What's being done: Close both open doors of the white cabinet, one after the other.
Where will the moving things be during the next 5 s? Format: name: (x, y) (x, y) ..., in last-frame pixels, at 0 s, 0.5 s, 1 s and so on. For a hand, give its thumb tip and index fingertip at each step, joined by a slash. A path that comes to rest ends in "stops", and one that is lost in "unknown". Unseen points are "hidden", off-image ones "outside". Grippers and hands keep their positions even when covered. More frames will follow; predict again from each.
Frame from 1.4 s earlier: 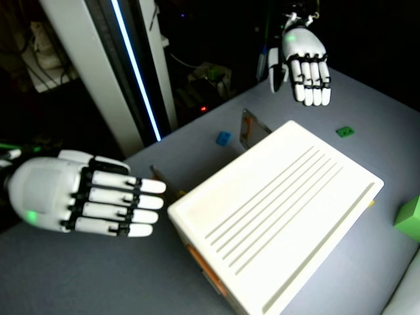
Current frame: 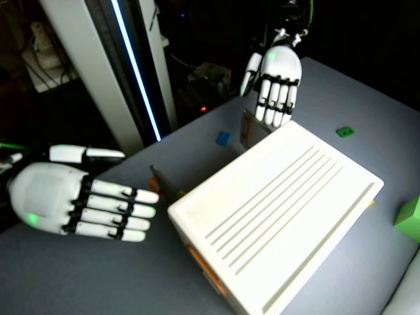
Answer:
translucent door with orange handle: (256, 136) (249, 141) (245, 147) hidden hidden hidden hidden hidden hidden hidden hidden
left robot hand: (124, 156)/(158, 198) (122, 162)/(156, 203) (121, 165)/(154, 206) (122, 165)/(154, 207) (127, 162)/(161, 199) (132, 159)/(168, 192) (141, 155)/(178, 184) (154, 150)/(194, 173) (161, 144)/(202, 166) (148, 128)/(194, 150) (136, 107)/(185, 124)
right robot hand: (242, 95)/(259, 120) (235, 98)/(249, 125) (230, 102)/(241, 131) (228, 108)/(239, 136) (239, 102)/(255, 128) (249, 96)/(271, 120) (256, 92)/(283, 114) (259, 91)/(287, 112) (261, 90)/(291, 109) (266, 86)/(299, 100) (272, 78)/(313, 81)

